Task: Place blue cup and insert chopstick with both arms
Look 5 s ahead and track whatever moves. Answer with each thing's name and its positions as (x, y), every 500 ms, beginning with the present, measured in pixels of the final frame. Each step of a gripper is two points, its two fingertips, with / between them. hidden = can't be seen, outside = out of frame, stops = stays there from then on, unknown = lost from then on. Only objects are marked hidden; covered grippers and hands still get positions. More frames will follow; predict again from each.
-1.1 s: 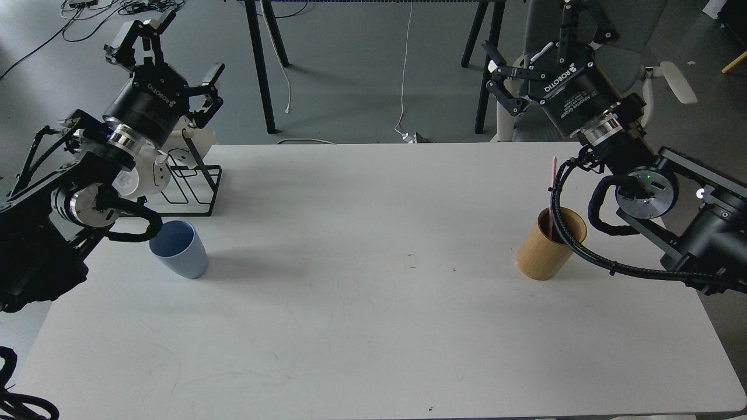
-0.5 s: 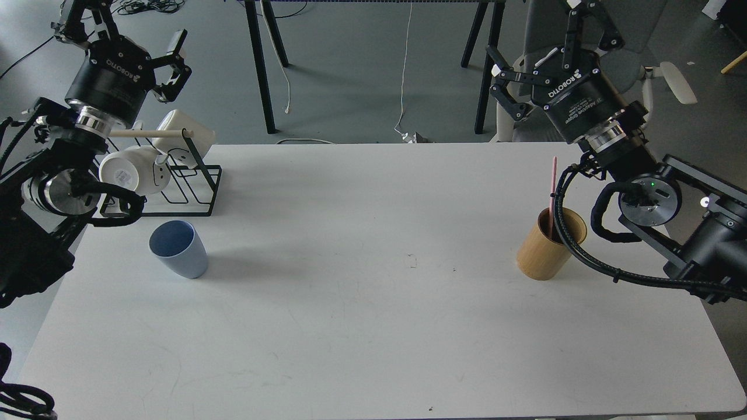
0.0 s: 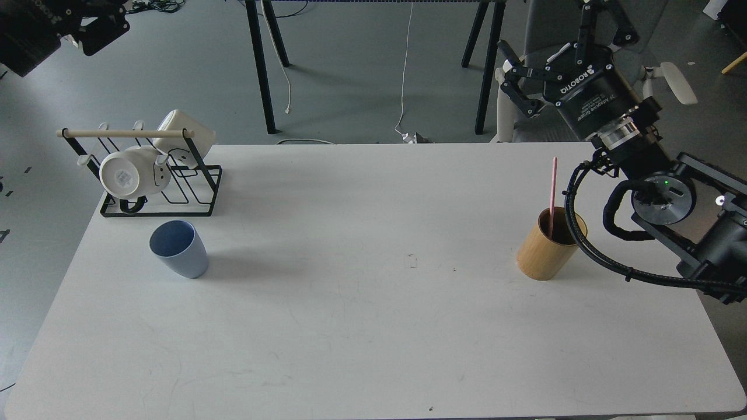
blue cup: (179, 249) (179, 249) (179, 249) (182, 247) (190, 243) (199, 239) (307, 224) (392, 234) (390, 235) (387, 243) (387, 250)
robot's left gripper: outside (116, 168)/(77, 172) (144, 226)/(103, 223) (162, 235)/(126, 232) (155, 240)/(143, 239) (169, 232)/(167, 232) (317, 183)/(315, 183) (378, 213)/(376, 211) (376, 211)/(374, 209) (374, 221)/(370, 217) (381, 235)/(362, 216)
robot's right gripper: outside/(503, 37) (568, 0)/(511, 52) (569, 20)/(514, 69) (577, 30)/(523, 78) (581, 33)/(528, 81) (582, 38)/(529, 85) outside outside outside outside/(653, 1) outside/(651, 9)

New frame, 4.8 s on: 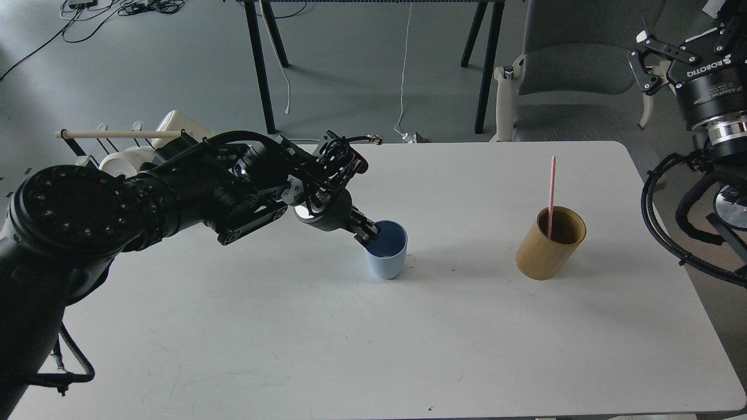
pink chopstick: (552, 211) (552, 211) (552, 211) (552, 211) (553, 208) (559, 192) (566, 170) (514, 151) (432, 171) (389, 189) (387, 214)
robot's left gripper: (373, 233)/(364, 223) (383, 207)/(352, 189) (336, 51)/(320, 84) outside/(273, 25) outside/(275, 48) (246, 5)/(273, 54) (248, 15)/(275, 63) (247, 43)/(273, 89) (248, 49)/(274, 94) stops
robot's right gripper: outside/(652, 8) outside outside (567, 116)/(602, 110) (538, 168)/(554, 165) (542, 168)/(546, 167) (578, 117)/(579, 117) outside (402, 101)/(403, 100) (378, 139)/(381, 137) (371, 145)/(397, 129)

